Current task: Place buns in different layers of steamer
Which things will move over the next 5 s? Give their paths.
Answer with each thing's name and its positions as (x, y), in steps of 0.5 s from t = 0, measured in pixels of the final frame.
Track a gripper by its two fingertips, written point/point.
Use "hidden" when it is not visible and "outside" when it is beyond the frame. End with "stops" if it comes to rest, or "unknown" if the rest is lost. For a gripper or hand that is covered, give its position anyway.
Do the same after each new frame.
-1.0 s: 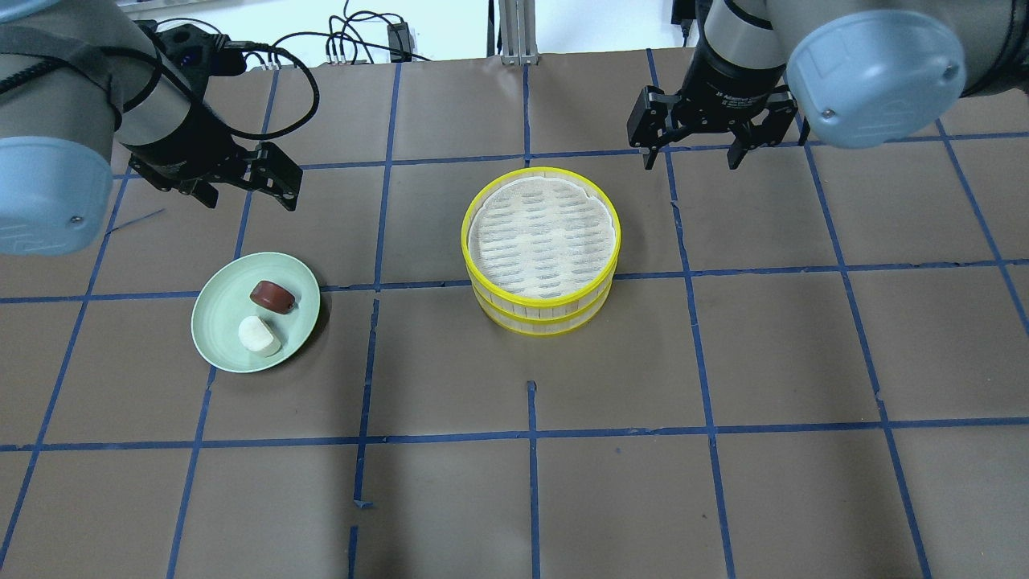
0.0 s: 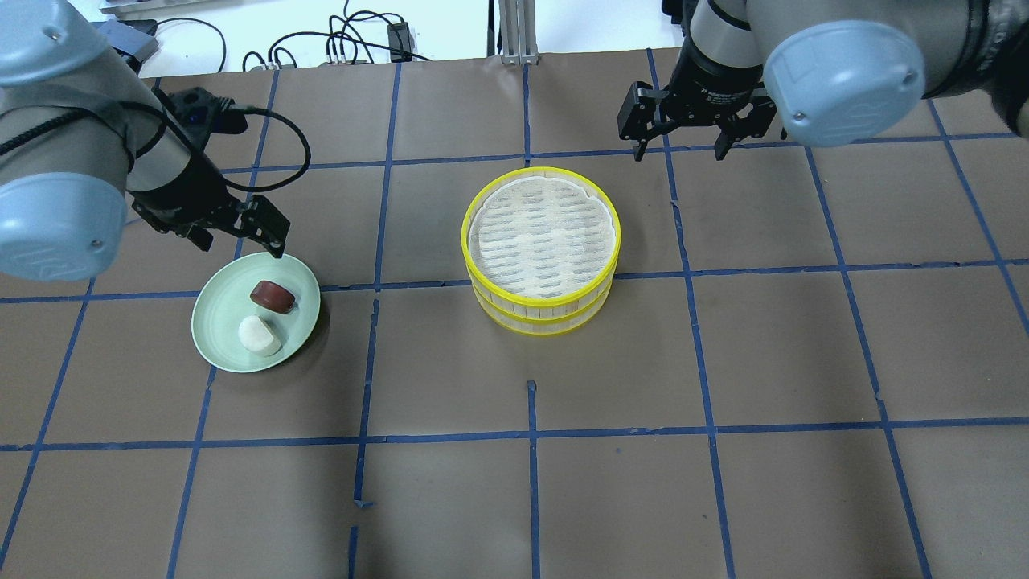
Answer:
white bun: (259, 335) (259, 335) (259, 335) (259, 335) (263, 290) (268, 244) (345, 224) hidden hidden (535, 211) hidden
yellow-rimmed steamer layer: (540, 243) (540, 243) (540, 243) (540, 243) (560, 223) (580, 203) (645, 189) (673, 187) (675, 187) (662, 176) (588, 170)
robot's left gripper: (212, 248)/(278, 254) (216, 305)/(277, 309) (232, 329)/(288, 332) (239, 348)/(277, 349) (244, 311)/(251, 311) (251, 251)/(258, 251) (338, 228)/(344, 227) (462, 222)/(468, 220) (508, 247)/(538, 236) (441, 222)/(501, 216) (253, 209)/(314, 220)
robot's right gripper: (638, 155)/(711, 155) (588, 174)/(653, 173) (570, 200)/(630, 196) (586, 226)/(625, 222) (605, 227)/(612, 226) (643, 194)/(648, 193) (731, 162)/(736, 160) (747, 162)/(753, 161) (748, 162)/(754, 161) (737, 156)/(742, 155) (659, 165)/(664, 165)

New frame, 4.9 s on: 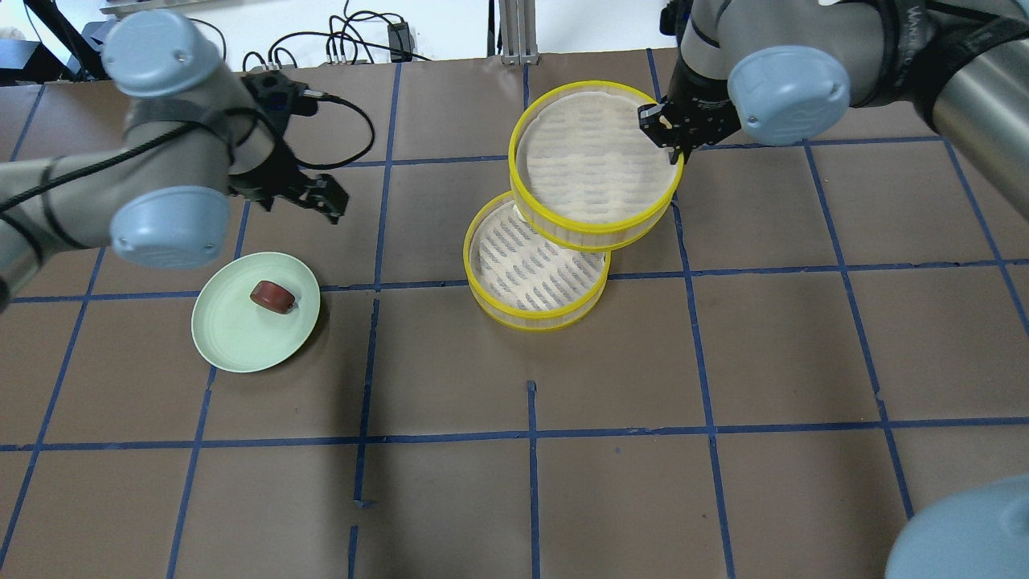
brown bun: (272, 296) (272, 296) (272, 296) (275, 296) (265, 273) (259, 244) (325, 196) (399, 179) hidden (511, 241) (511, 241)
yellow-rimmed steamer layer: (597, 164) (533, 210) (535, 226) (537, 231) (536, 234) stops
robot's left gripper: (279, 207)/(340, 217) (196, 258)/(250, 270) (229, 291)/(280, 297) (252, 306)/(284, 309) (263, 291)/(264, 291) (246, 260)/(247, 260) (315, 203)/(317, 203) (412, 192)/(413, 192) (512, 209)/(514, 208) (496, 212)/(541, 203) (390, 193)/(456, 197)
robot's right gripper: (674, 159)/(680, 159) (602, 208)/(607, 209) (611, 221)/(616, 221) (612, 226)/(617, 226) (612, 228)/(617, 228) (607, 231)/(612, 231) (598, 225)/(630, 224) (630, 171)/(699, 166) (654, 151)/(730, 146) (656, 152)/(732, 146) (663, 155)/(740, 148)

